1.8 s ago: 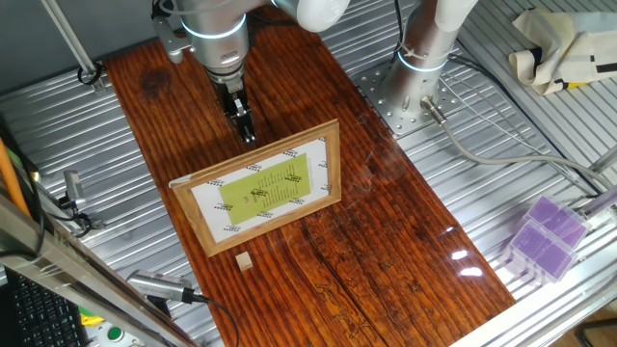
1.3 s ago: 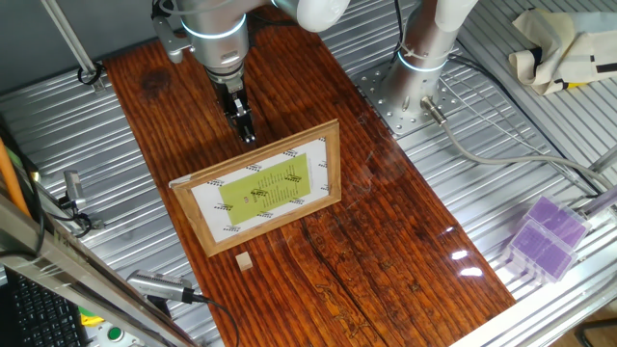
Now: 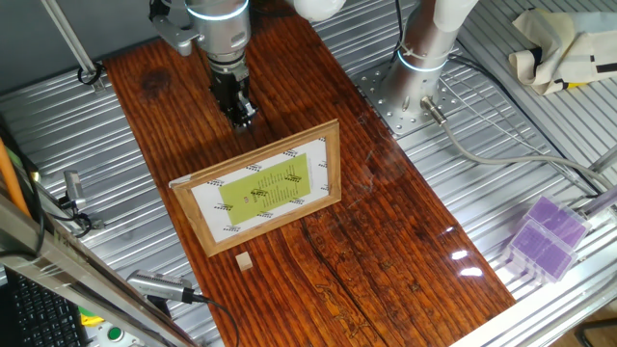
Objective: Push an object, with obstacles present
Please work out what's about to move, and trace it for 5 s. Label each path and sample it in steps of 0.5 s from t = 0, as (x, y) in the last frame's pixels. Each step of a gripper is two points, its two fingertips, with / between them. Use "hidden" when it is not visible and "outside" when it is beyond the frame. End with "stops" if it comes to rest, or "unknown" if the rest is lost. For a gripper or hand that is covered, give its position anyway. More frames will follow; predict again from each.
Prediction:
gripper: (239, 129)/(235, 126) (229, 109)/(229, 109) (229, 105)/(229, 105) (217, 124)/(217, 124) (213, 129)/(213, 129) (215, 129)/(215, 129) (215, 129)/(215, 129) (223, 142)/(223, 142) (235, 164)/(235, 164) (243, 182)/(243, 182) (244, 184)/(244, 184)

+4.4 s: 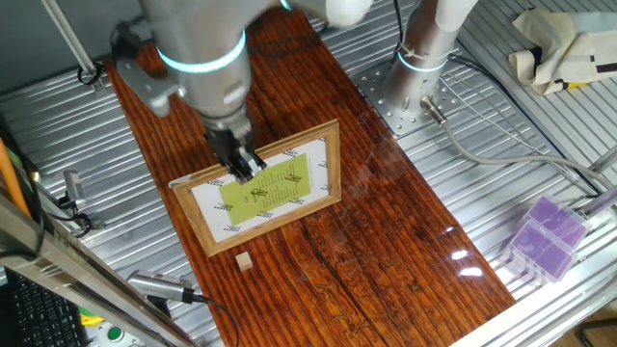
gripper: (242, 181)/(242, 181) (245, 184)/(245, 184) (245, 183)/(245, 183) (244, 184)/(244, 184) (244, 193)/(244, 193) (237, 218)/(237, 218) (239, 234)/(239, 234) (240, 241)/(240, 241) stops

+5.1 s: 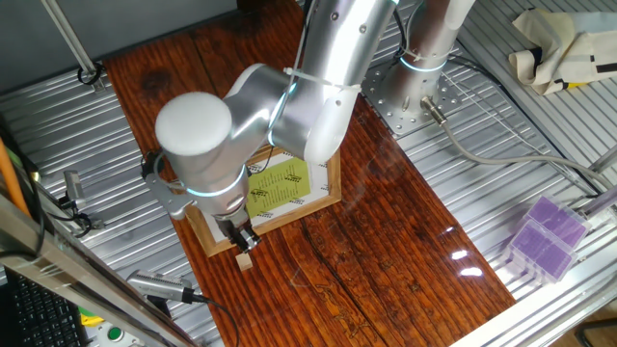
small wooden block: (244, 261) (244, 261) (244, 261) (244, 261) (244, 261) (245, 263) (252, 272) (257, 280) stops
gripper: (241, 243)/(241, 243) (238, 249)/(238, 249) (235, 252)/(235, 252) (233, 252)/(233, 252) (233, 248)/(233, 248) (234, 251)/(234, 251) (242, 262)/(242, 262) (249, 272)/(249, 272) (250, 270)/(250, 270) (245, 255)/(245, 255) (240, 242)/(240, 242)

